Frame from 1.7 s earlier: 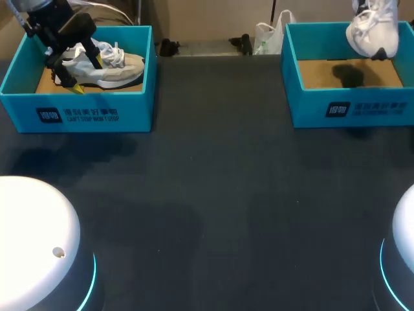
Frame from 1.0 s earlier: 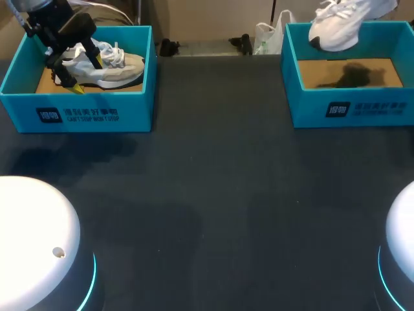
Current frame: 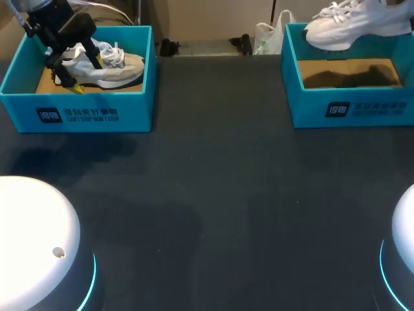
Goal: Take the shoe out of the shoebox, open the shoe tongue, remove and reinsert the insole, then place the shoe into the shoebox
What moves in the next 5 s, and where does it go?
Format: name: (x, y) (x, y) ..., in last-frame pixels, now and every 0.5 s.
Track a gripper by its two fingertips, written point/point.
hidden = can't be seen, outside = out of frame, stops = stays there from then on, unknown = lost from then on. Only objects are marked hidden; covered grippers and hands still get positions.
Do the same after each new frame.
white sneaker with black toe tip: (360, 21) (361, 26) (362, 31) (362, 37) (362, 47) (364, 56) (367, 65) (367, 75) (365, 83) (362, 89) (358, 89)
robot's right gripper: outside outside outside outside outside outside outside outside outside (411, 90)/outside (406, 94)/(410, 93)

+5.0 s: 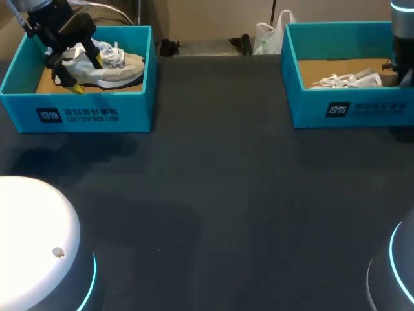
robot's left gripper: (99, 70)/(82, 93) (99, 70)/(82, 93) (99, 70)/(82, 93) (99, 70)/(82, 93) (99, 70)/(82, 93) (99, 70)/(82, 93) (70, 47)/(45, 67) (64, 40)/(35, 55) (52, 26)/(20, 35) (50, 24)/(18, 28) (53, 21)/(21, 25)
robot's right gripper: (406, 94)/(410, 93) (401, 96)/outside (394, 88)/outside (390, 70)/outside (386, 77)/outside (382, 85)/outside stops

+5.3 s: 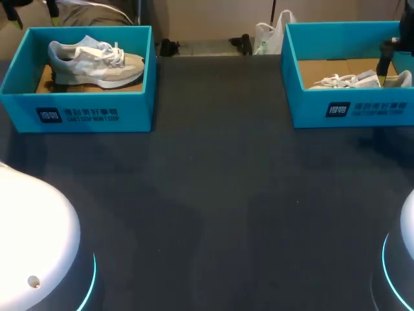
beige and white sneaker: (96, 65) (96, 65) (96, 65) (96, 65) (96, 65) (96, 65) (96, 64) (95, 59) (92, 46) (85, 31) (81, 17)
robot's left gripper: (54, 26)/(23, 28) (60, 40)/(30, 40) (64, 47)/(36, 48) (65, 55)/(40, 56) (64, 60)/(44, 60) (63, 63)/(45, 63) (61, 65)/(50, 65) (55, 65)/(51, 65) (51, 54)/(46, 54) (39, 35)/(34, 35) (34, 18)/(28, 19)

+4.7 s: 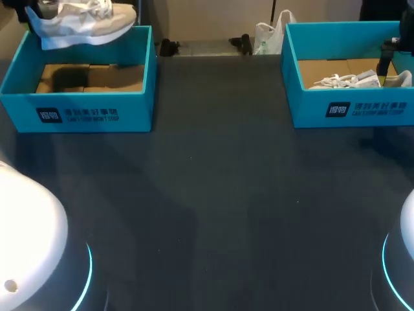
beige and white sneaker: (82, 25) (80, 12) (83, 17) (110, 36) (138, 66) (168, 102) (210, 146) (229, 171) (237, 184) (245, 197) (250, 205)
robot's left gripper: (36, 29)/(31, 29) (34, 16)/(28, 16) (34, 25)/(28, 26) (56, 48)/(49, 48) (85, 76)/(78, 76) (106, 103)/(99, 102) (146, 136)/(139, 135) (168, 159)/(161, 159) (177, 173)/(170, 172) (183, 191)/(177, 190) (189, 201)/(183, 200)

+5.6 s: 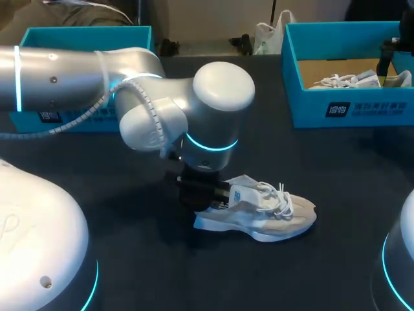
robot's left gripper: (193, 203)/(187, 202) (208, 201)/(183, 197) (199, 176)/(162, 185) (171, 163)/(136, 182) (157, 166)/(128, 191) (145, 165)/(121, 194) (140, 180)/(123, 209) (137, 182)/(125, 211) (151, 187)/(147, 214) (159, 189)/(155, 217) (179, 191)/(176, 219)

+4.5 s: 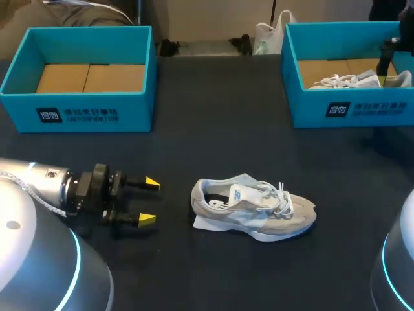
beige and white sneaker: (252, 209) (252, 209) (252, 209) (252, 209) (252, 209) (252, 209) (252, 209) (252, 209) (249, 205) (247, 203) (246, 202)
robot's left gripper: (159, 189)/(155, 217) (179, 191)/(176, 219) (189, 190)/(187, 217) (199, 191)/(196, 219) (205, 191)/(202, 219) (211, 192)/(207, 220) (217, 195)/(213, 223) (223, 196)/(219, 224) (222, 196)/(219, 221) (217, 193)/(215, 218) (216, 191)/(213, 216)

